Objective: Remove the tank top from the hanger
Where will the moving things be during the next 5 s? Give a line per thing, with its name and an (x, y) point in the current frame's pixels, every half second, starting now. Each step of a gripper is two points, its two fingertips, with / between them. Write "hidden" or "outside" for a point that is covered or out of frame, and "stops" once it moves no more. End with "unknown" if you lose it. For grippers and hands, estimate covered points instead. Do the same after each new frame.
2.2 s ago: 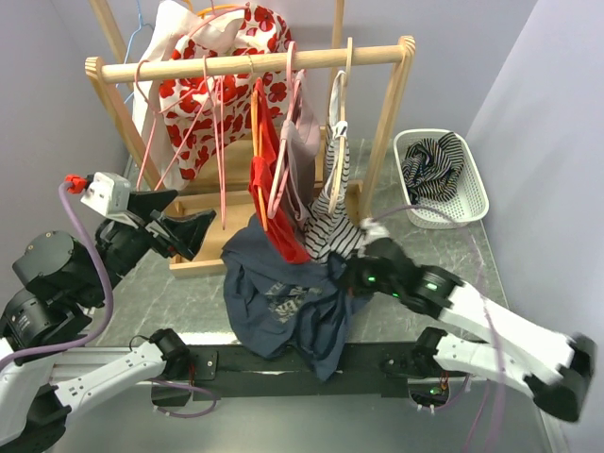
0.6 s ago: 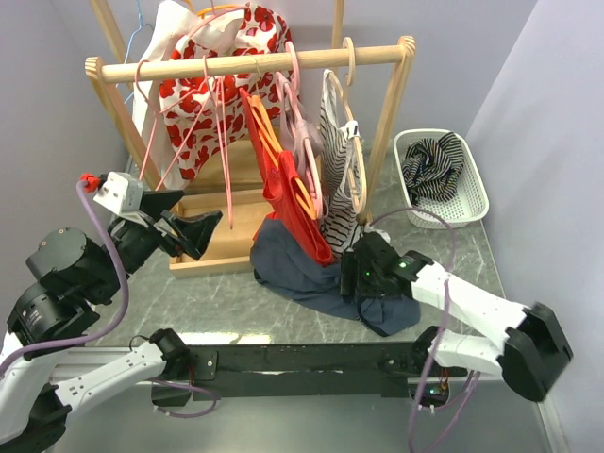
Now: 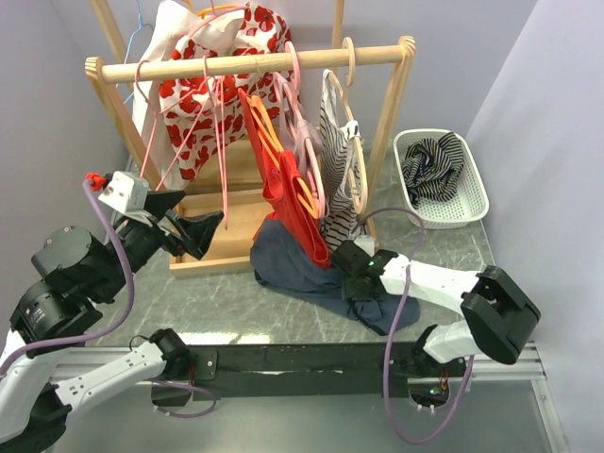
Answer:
navy blue shirt: (327, 281) (324, 283) (346, 266) (395, 243) (422, 179) (436, 160) (437, 176) (435, 183) stops
robot's left gripper: (187, 192)/(224, 210) (187, 192)/(224, 211) (192, 193)/(227, 213) (195, 192)/(231, 212) (195, 189)/(231, 208) (207, 181)/(243, 200) (209, 182)/(245, 201) (215, 181)/(249, 202) (234, 164)/(266, 183) (261, 154)/(296, 160) (273, 171)/(316, 176)
robot's right gripper: (349, 297)/(365, 296) (354, 297)/(358, 297) (385, 255)/(389, 258) (435, 217)/(439, 220) (467, 134)/(471, 138) (489, 119)/(492, 124) (441, 162)/(443, 165) (426, 172)/(443, 192) (427, 155)/(451, 180) (428, 172)/(453, 197) (419, 177)/(445, 201)

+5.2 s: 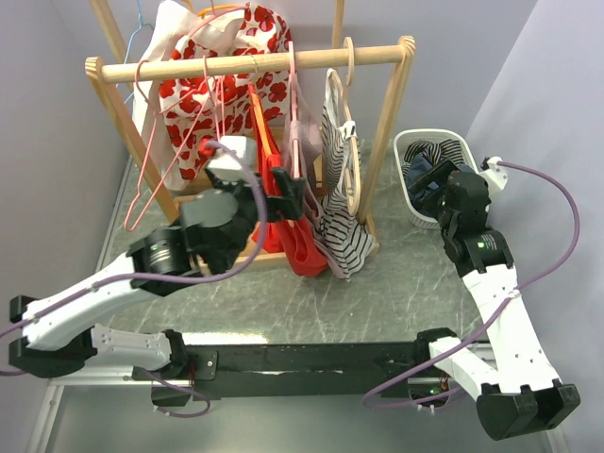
red tank top: (285, 205) (285, 205) (285, 205) (285, 203) (284, 198) (280, 192) (271, 188) (258, 189) (243, 198) (239, 213) (251, 234)
orange hanger: (269, 149) (269, 149) (271, 151) (269, 149) (264, 148) (259, 144) (242, 133) (226, 136) (207, 156) (203, 173) (225, 195)
robot's left gripper: (261, 175)/(304, 179) (236, 165)/(275, 166) (250, 168)/(293, 167) (254, 171)/(286, 169) (246, 167)/(275, 164) (254, 162)/(261, 161) (246, 160)/(247, 160) (217, 162)/(219, 162) (171, 189)/(172, 190) (174, 214)/(175, 215) (169, 250)/(169, 251)
robot's right gripper: (418, 178)/(443, 202) (408, 188)/(434, 210) (408, 190)/(434, 211) (410, 190)/(437, 211) (408, 191)/(435, 211) (408, 193)/(436, 213) (410, 196)/(439, 215) (413, 196)/(443, 215) (418, 197)/(448, 217) (423, 196)/(453, 216) (429, 196)/(460, 217)

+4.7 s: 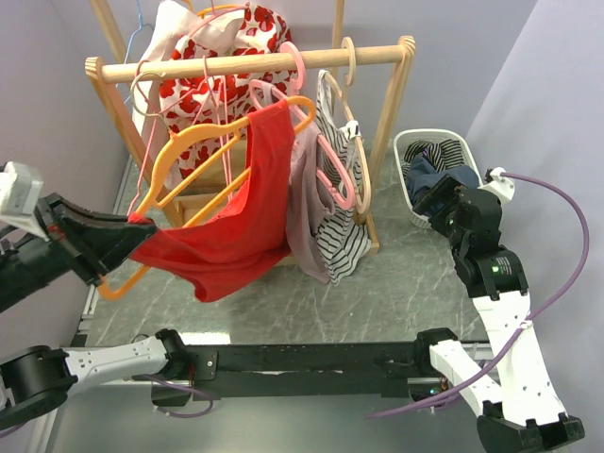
red tank top: (238, 220) (260, 244) (283, 268) (294, 277) (295, 274) (295, 273) (301, 271) (302, 275) (293, 284) stops
orange hanger: (201, 179) (242, 206) (282, 232) (307, 241) (311, 236) (312, 236) (309, 237) (310, 238) (321, 238) (326, 237) (333, 236)
robot's left gripper: (158, 222)/(159, 223) (178, 266)/(178, 268) (270, 263)/(270, 264) (278, 247)/(278, 247) (285, 246)/(285, 247) (287, 248)/(287, 249) (284, 251)/(285, 251) (270, 251)/(270, 252) (287, 252)/(288, 252) (298, 254)/(298, 255) (304, 256)/(305, 257)
robot's right gripper: (423, 196)/(453, 216) (433, 198)/(464, 219) (467, 206)/(500, 227) (394, 233)/(423, 242) (366, 218)/(391, 223) (364, 214)/(374, 216) (397, 213)/(397, 213) (390, 240)/(390, 240) (375, 231)/(393, 232) (331, 232)/(345, 230) (315, 230)/(332, 229)

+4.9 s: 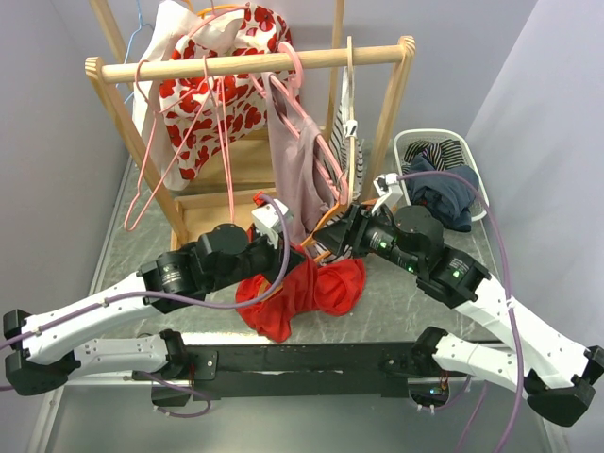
orange hanger: (332, 236) (342, 236) (352, 236) (364, 232) (379, 221) (379, 219) (379, 219) (379, 219) (381, 221) (388, 223) (387, 223)
robot's left gripper: (304, 257)/(304, 258) (309, 264)/(309, 264) (321, 270)/(322, 270) (316, 269)/(324, 280) (295, 270)/(316, 295) (308, 263)/(326, 284) (323, 267)/(332, 277) (329, 273)/(332, 276) (324, 276)/(324, 276) (286, 296)/(286, 296) (278, 269)/(305, 290)
robot's right gripper: (314, 232)/(332, 231) (323, 223)/(339, 222) (325, 227)/(338, 227) (332, 228)/(338, 228) (341, 223)/(348, 223) (339, 223)/(346, 223) (338, 223)/(346, 223) (339, 223)/(346, 223) (341, 226)/(348, 226) (348, 223)/(355, 223) (348, 223)/(356, 223)

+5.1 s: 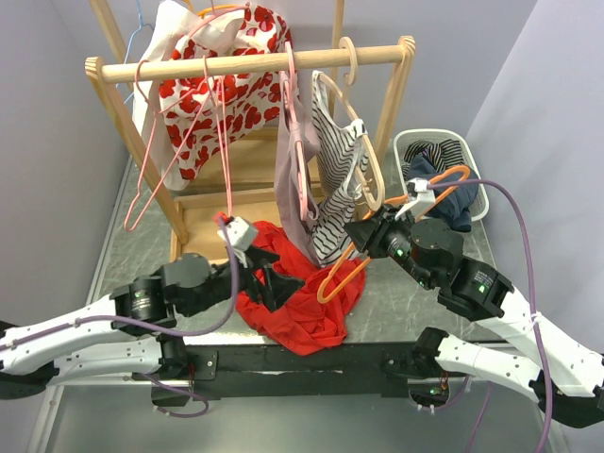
orange hanger: (386, 223) (377, 224) (375, 224) (383, 236) (355, 242) (335, 244) (323, 235) (294, 201) (267, 171) (239, 162) (199, 174)
robot's left gripper: (281, 258)/(305, 281) (307, 263)/(331, 287) (325, 266)/(336, 277) (335, 277)/(335, 277) (304, 285)/(304, 285) (285, 287)/(285, 287) (268, 276)/(268, 276) (243, 254)/(243, 254) (238, 237)/(238, 237) (196, 238)/(197, 238) (147, 247)/(147, 247)
robot's right gripper: (346, 224)/(354, 224) (339, 226)/(346, 226) (337, 227)/(344, 226) (337, 225)/(354, 225) (376, 224)/(396, 221) (369, 212)/(395, 213) (373, 212)/(394, 206) (356, 211)/(381, 197) (334, 222)/(363, 210) (343, 210)/(376, 205) (342, 209)/(375, 205)

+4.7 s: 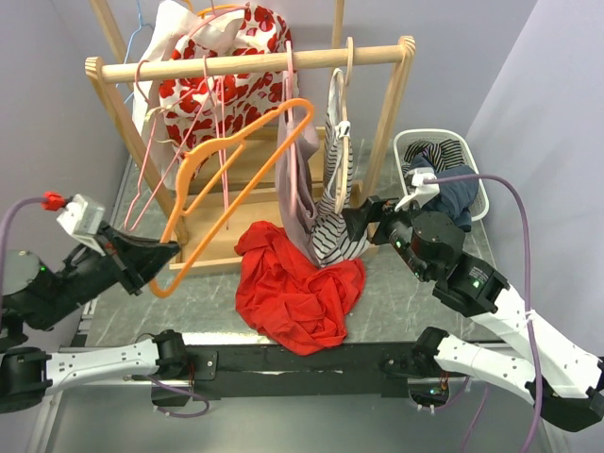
orange hanger: (225, 179) (176, 170) (228, 177) (223, 181) (217, 184) (202, 181) (192, 170) (221, 152) (217, 144) (199, 145) (234, 133)
robot's left gripper: (180, 244)/(181, 244) (142, 247)/(142, 247) (197, 234)/(198, 234) (220, 218)/(220, 218) (187, 237)/(187, 237) (181, 237)/(181, 237) (155, 230)/(155, 230) (198, 201)/(199, 201) (195, 192)/(196, 192) (172, 194)/(172, 194) (218, 173)/(219, 173)

